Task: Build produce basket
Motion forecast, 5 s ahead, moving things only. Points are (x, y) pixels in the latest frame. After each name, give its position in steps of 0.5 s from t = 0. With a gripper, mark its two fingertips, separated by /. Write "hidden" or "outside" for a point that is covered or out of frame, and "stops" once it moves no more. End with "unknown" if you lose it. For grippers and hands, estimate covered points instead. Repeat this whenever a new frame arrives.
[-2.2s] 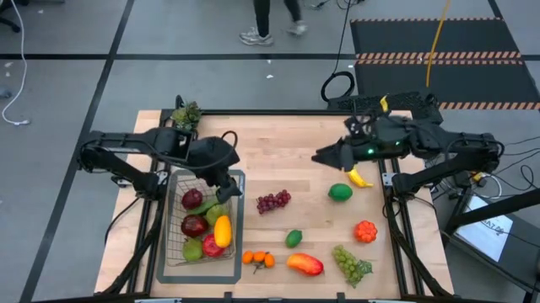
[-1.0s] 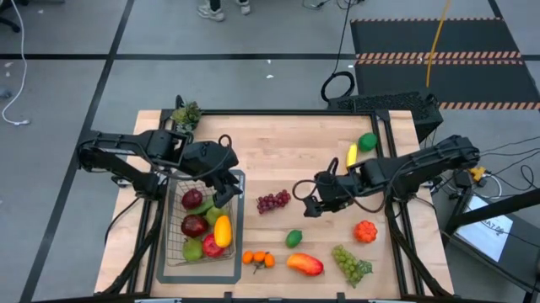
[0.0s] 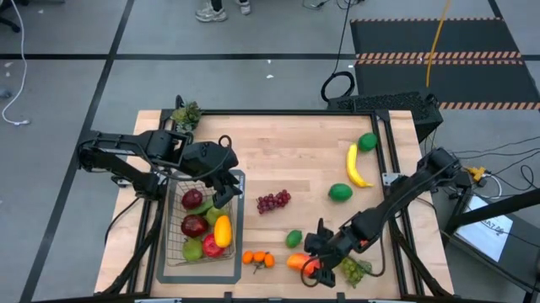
red-orange mango: (305, 264) (304, 264) (304, 263) (305, 257) (305, 236) (302, 183) (303, 143) (304, 139) (292, 142) (291, 140) (290, 138)
robot's left gripper: (238, 183)/(241, 192) (238, 183)/(242, 192) (238, 183)/(241, 192) (238, 183)/(242, 192) (246, 177)/(249, 187) (269, 148)/(272, 166) (272, 123)/(276, 149) (269, 111)/(276, 137) (286, 123)/(288, 150) (293, 121)/(294, 144) (293, 122)/(294, 141)
robot's right gripper: (310, 277)/(311, 257) (310, 277)/(310, 256) (309, 274)/(308, 253) (312, 267)/(311, 251) (314, 248)/(316, 233) (304, 192)/(309, 177) (302, 158)/(305, 141) (302, 154)/(305, 136) (291, 157)/(294, 138) stops

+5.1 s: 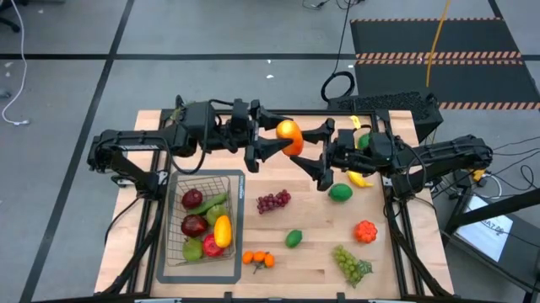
red-orange mango: (289, 138) (248, 109) (225, 95) (213, 91) (207, 83) (208, 73) (208, 71) (208, 93) (250, 144) (269, 125) (278, 122)
robot's left gripper: (292, 121)/(293, 140) (260, 90)/(253, 105) (215, 76)/(195, 90) (210, 74)/(191, 91) (206, 62)/(199, 89) (201, 55)/(204, 86) (199, 51)/(207, 82) (205, 53)/(201, 81) (231, 86)/(225, 98) (249, 109)/(253, 115) (258, 119)/(269, 125)
robot's right gripper: (291, 155)/(294, 133) (303, 155)/(304, 131) (305, 156)/(306, 132) (304, 156)/(306, 133) (304, 154)/(307, 131) (304, 154)/(307, 131) (304, 153)/(307, 130) (308, 153)/(311, 129) (327, 142)/(332, 118) (337, 138)/(344, 115) (334, 120)/(348, 108)

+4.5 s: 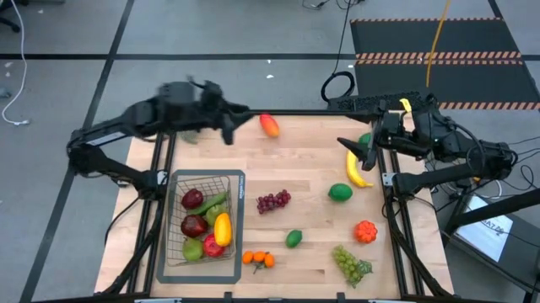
red-orange mango: (269, 125) (278, 122) (281, 122) (282, 122) (282, 122) (284, 127) (295, 146) (297, 151) (290, 154) (279, 149) (277, 138)
robot's left gripper: (249, 109)/(253, 115) (258, 119)/(269, 125) (230, 117)/(236, 122) (231, 121)/(236, 125) (233, 121)/(238, 124) (235, 125)/(239, 128) (235, 126)/(240, 129) (235, 126)/(240, 129) (236, 126)/(240, 129) (237, 131)/(241, 135) (232, 132)/(232, 147)
robot's right gripper: (337, 138)/(344, 115) (334, 120)/(348, 108) (288, 121)/(301, 109) (275, 113)/(284, 101) (271, 123)/(274, 110) (277, 130)/(282, 120) (284, 137)/(286, 123) (306, 158)/(299, 143) (299, 161)/(293, 147) (285, 159)/(284, 146) (278, 156)/(282, 144)

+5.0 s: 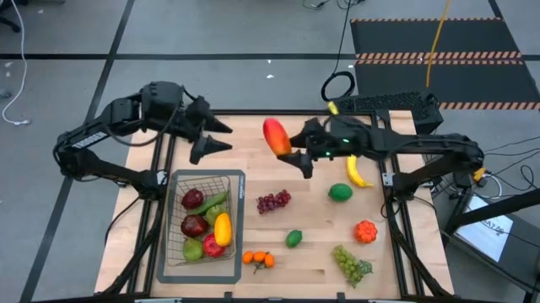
red-orange mango: (277, 138) (277, 133) (278, 128) (266, 132) (233, 159) (199, 199) (202, 201) (205, 203) (210, 200) stops
robot's left gripper: (232, 132)/(232, 147) (265, 115)/(259, 133) (286, 108)/(283, 123) (278, 113)/(276, 123) (223, 157)/(231, 166) (203, 185)/(213, 197) (208, 190)/(217, 202) (213, 188)/(223, 202) (225, 177)/(237, 193) (235, 157)/(247, 172) (239, 157)/(252, 172)
robot's right gripper: (278, 156)/(282, 144) (276, 143)/(278, 128) (274, 146)/(278, 129) (283, 150)/(286, 131) (315, 180)/(317, 162) (319, 183)/(321, 164) (318, 177)/(321, 160) (315, 171)/(321, 157) (317, 170)/(326, 160) (336, 171)/(347, 158) (353, 206)/(362, 194)

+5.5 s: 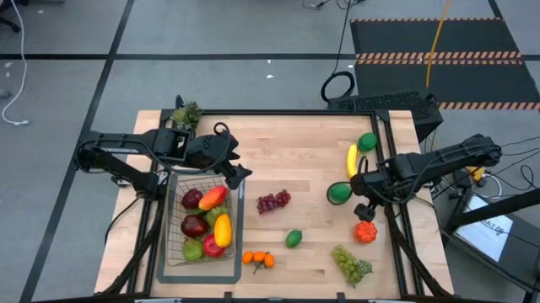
small orange pumpkin: (364, 231) (364, 231) (364, 232) (363, 234) (362, 239) (359, 243) (340, 231) (335, 186) (329, 141) (327, 121) (325, 119)
robot's left gripper: (239, 157)/(252, 172) (239, 155)/(251, 170) (239, 154)/(251, 171) (240, 158)/(251, 173) (240, 158)/(251, 173) (240, 157)/(251, 173) (248, 152)/(259, 168) (263, 140)/(270, 163) (286, 124)/(297, 148) (303, 112)/(317, 134) (309, 110)/(322, 130)
robot's right gripper: (362, 219)/(372, 206) (361, 227)/(377, 215) (359, 235)/(372, 220) (359, 239)/(371, 224) (354, 241)/(365, 229) (353, 249)/(364, 240) (330, 228)/(336, 231) (321, 172)/(314, 179) (331, 125)/(324, 131) (332, 115)/(326, 120) (330, 112)/(325, 118)

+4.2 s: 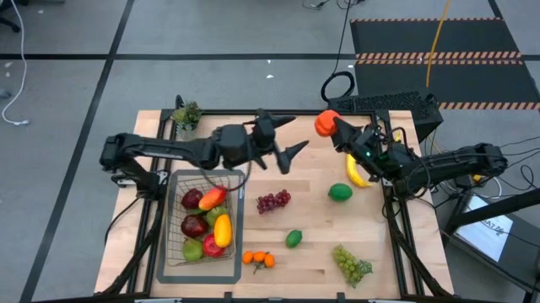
small orange pumpkin: (327, 123) (326, 120) (325, 118) (323, 118) (320, 114) (297, 87) (258, 69) (239, 68) (240, 74) stops
robot's left gripper: (295, 117)/(308, 141) (309, 113)/(322, 135) (311, 110)/(323, 129) (316, 113)/(325, 128) (317, 113)/(324, 126) (294, 85)/(302, 97) (254, 64)/(261, 77) (230, 63)/(237, 80) (234, 67)/(244, 89) stops
robot's right gripper: (334, 118)/(327, 124) (330, 114)/(325, 119) (329, 112)/(325, 118) (327, 114)/(323, 119) (329, 113)/(325, 118) (344, 110)/(338, 111) stops

